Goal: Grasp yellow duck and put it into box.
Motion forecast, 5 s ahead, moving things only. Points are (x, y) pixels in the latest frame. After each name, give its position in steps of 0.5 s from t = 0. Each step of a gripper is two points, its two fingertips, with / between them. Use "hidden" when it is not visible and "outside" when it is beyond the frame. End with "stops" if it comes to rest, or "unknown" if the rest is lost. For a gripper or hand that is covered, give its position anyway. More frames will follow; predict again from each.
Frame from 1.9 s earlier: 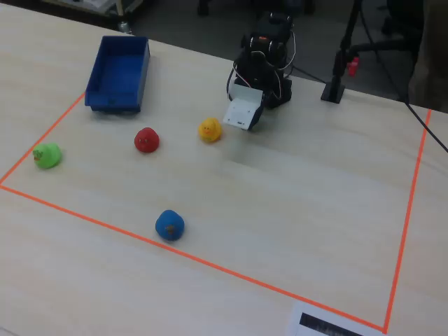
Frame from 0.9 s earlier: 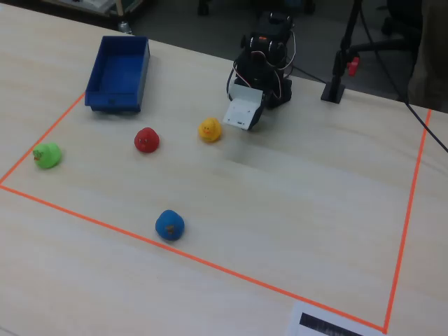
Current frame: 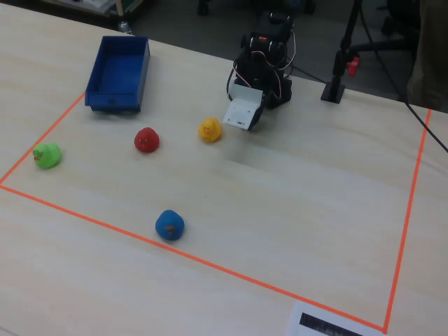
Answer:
yellow rubber duck: (210, 130) (210, 130) (210, 130) (210, 130) (210, 130) (210, 130) (210, 130) (210, 130) (210, 130) (205, 127) (190, 111)
gripper: (245, 130)/(245, 130) (245, 130)/(245, 130) (245, 130)/(245, 130) (245, 130)/(245, 130) (245, 130)/(245, 130) (245, 130)/(245, 130) (234, 129)/(234, 129) (200, 124)/(206, 128) (199, 127)/(209, 134) (195, 131)/(200, 135) (180, 118)/(182, 120)

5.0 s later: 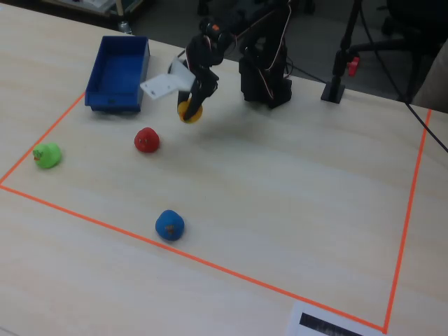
yellow rubber duck: (190, 111) (147, 83) (114, 68) (110, 74) (118, 82) stops
gripper: (180, 118)/(182, 120) (135, 84)/(135, 86) (107, 69)/(106, 71) (93, 73)/(91, 74) (109, 80)/(106, 83) (108, 62)/(101, 66) (144, 78)/(144, 78) (245, 109)/(245, 109) (246, 127)/(246, 127) (247, 132)/(247, 132) (247, 132)/(247, 132)

